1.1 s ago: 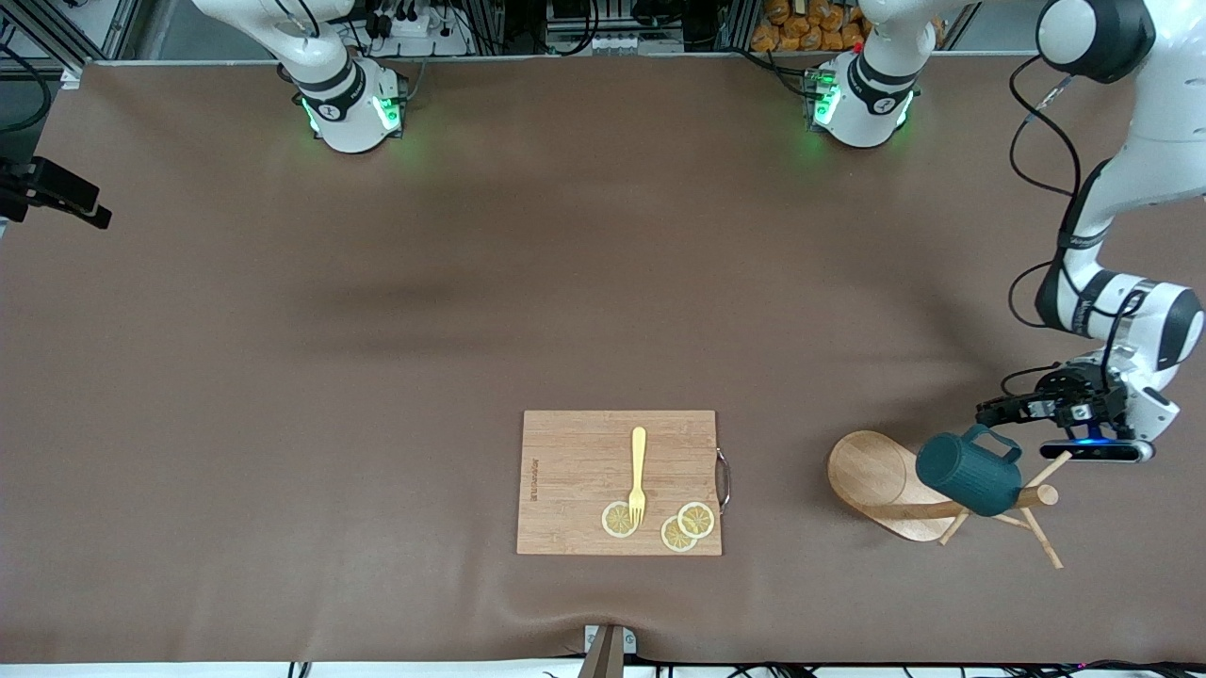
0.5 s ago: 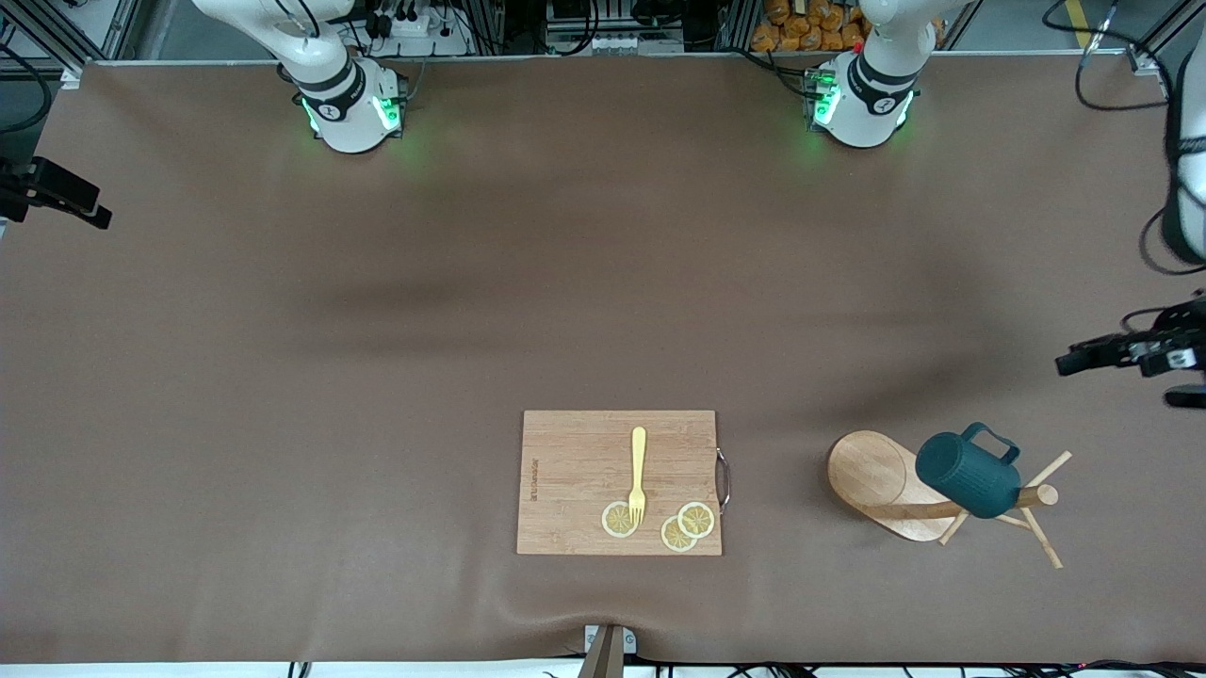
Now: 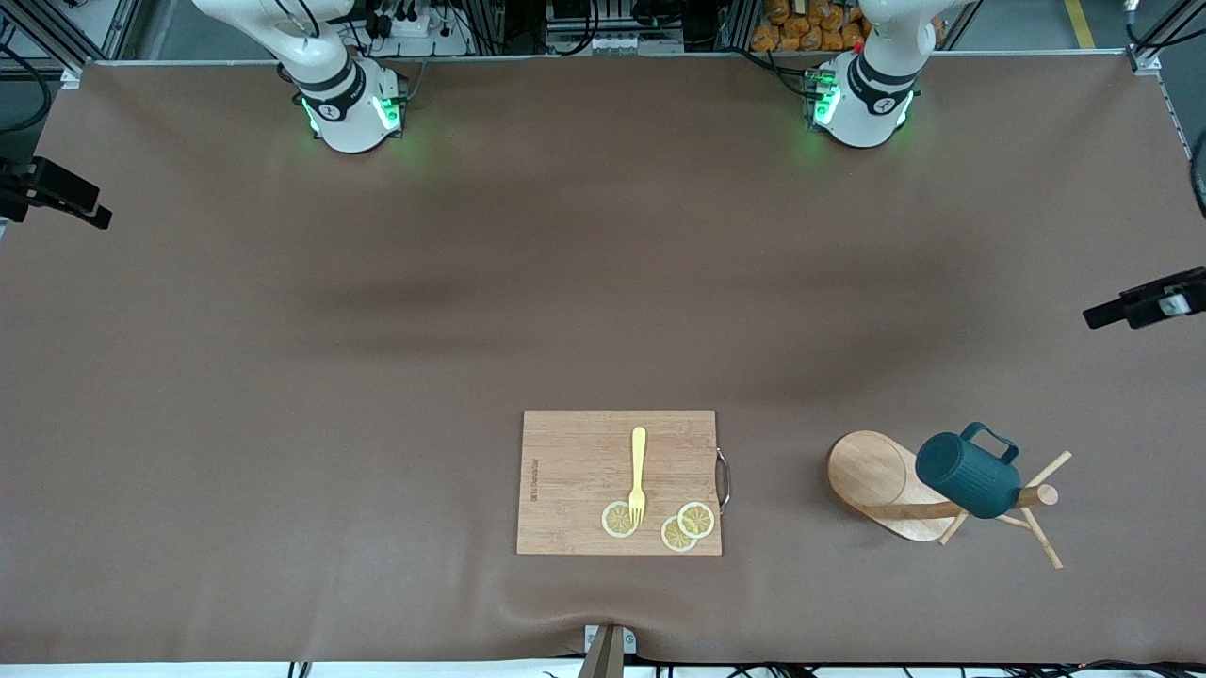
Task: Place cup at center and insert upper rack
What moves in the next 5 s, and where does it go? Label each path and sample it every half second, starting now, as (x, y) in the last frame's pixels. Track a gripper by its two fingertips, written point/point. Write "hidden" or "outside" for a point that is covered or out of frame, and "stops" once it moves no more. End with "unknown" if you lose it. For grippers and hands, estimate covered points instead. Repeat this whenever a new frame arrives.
robot's left gripper: (1128, 321)/(1089, 321) (1089, 303)/(1104, 299) (1034, 301)/(1087, 297) (976, 289)/(1052, 288) (976, 263)/(1052, 261) (990, 244)/(1066, 239) (993, 240)/(1071, 233) (986, 241)/(1063, 234) (972, 239)/(1051, 235) (977, 239)/(1057, 234) (985, 234)/(1064, 229)

